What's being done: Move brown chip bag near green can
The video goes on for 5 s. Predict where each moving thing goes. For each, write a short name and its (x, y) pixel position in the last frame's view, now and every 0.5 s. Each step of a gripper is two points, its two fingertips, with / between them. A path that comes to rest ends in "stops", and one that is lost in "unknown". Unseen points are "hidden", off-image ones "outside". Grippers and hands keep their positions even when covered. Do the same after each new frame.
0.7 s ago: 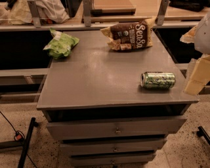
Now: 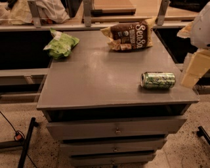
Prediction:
brown chip bag: (130, 36) (130, 36) (130, 36) (130, 36) (130, 36) (130, 36) (130, 36) (130, 36) (130, 37) (131, 37) (136, 39)
robot gripper: (183, 85)/(178, 35) (177, 67)/(174, 22) (168, 52)/(169, 11) (160, 41)/(162, 6) (154, 41)/(155, 9) (148, 42)/(149, 12) (144, 45)/(144, 17) (142, 42)/(141, 23) (140, 40)/(139, 28) (141, 40)/(141, 30) (147, 38)/(146, 30)

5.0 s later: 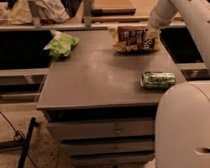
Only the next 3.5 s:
brown chip bag: (136, 39) (140, 38) (145, 39) (151, 41) (153, 46) (151, 55) (149, 58) (148, 59)
robot gripper: (147, 38)/(146, 30) (152, 38)/(150, 29) (158, 39)/(156, 30) (165, 40)/(163, 31) (169, 46)/(167, 36) (167, 53)/(165, 44) (165, 59)/(163, 45) (165, 63)/(161, 44)

